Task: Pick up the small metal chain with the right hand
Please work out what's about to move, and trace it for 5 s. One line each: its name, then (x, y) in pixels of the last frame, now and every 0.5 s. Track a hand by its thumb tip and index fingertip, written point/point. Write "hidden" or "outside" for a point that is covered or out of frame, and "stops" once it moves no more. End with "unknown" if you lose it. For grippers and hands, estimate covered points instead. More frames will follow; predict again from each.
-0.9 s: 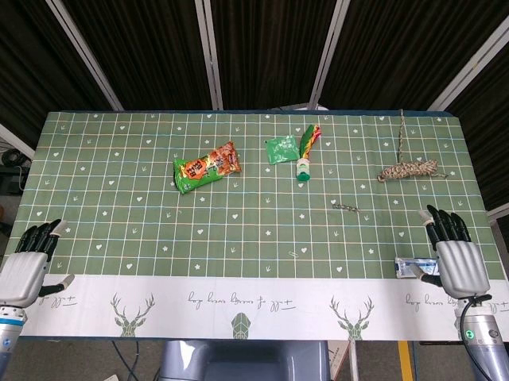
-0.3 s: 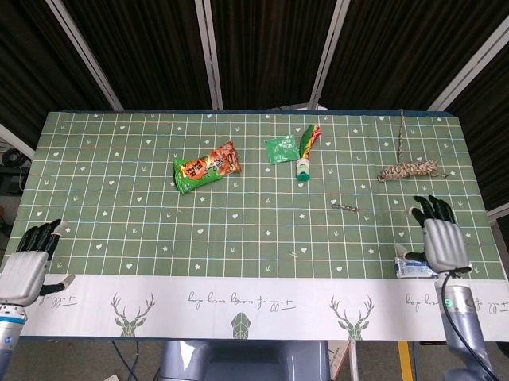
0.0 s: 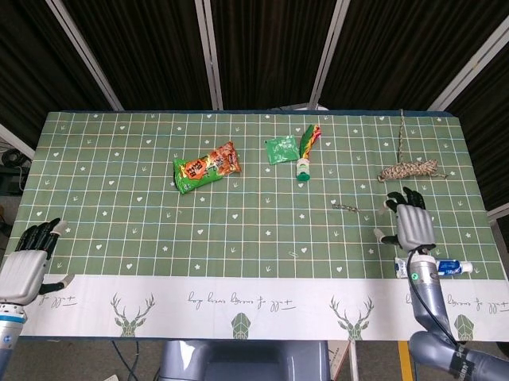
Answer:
small metal chain: (345, 208) (345, 208) (345, 208) (345, 208) (344, 210) (344, 208) (344, 208) (343, 205) (343, 203) (343, 198) (341, 210)
right robot hand: (376, 230)/(381, 210) (366, 216)/(371, 204) (360, 212)/(365, 202) (360, 211)/(363, 204) (359, 210)/(360, 206) (357, 210)/(359, 204) (353, 211)/(355, 206) (353, 210)/(355, 208) (352, 209)/(355, 206) (349, 204)/(352, 201) (348, 216)/(351, 212)

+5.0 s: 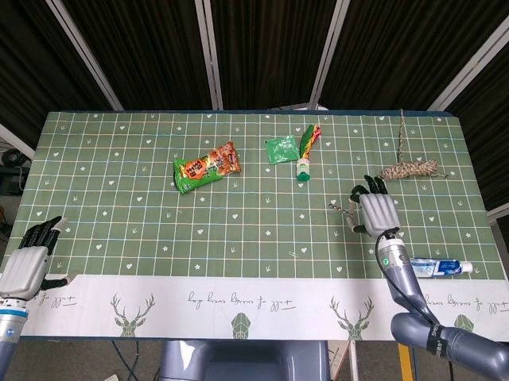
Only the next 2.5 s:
small metal chain: (341, 210) (324, 232) (318, 243) (317, 250) (314, 255) (309, 257)
left robot hand: (75, 275)/(67, 218) (72, 274)/(63, 218) (67, 274)/(59, 216) stops
right robot hand: (348, 216)/(351, 212) (332, 237)/(332, 233) (325, 247)/(326, 242) (321, 254)/(321, 248) (319, 259)/(319, 253) (315, 261)/(315, 256)

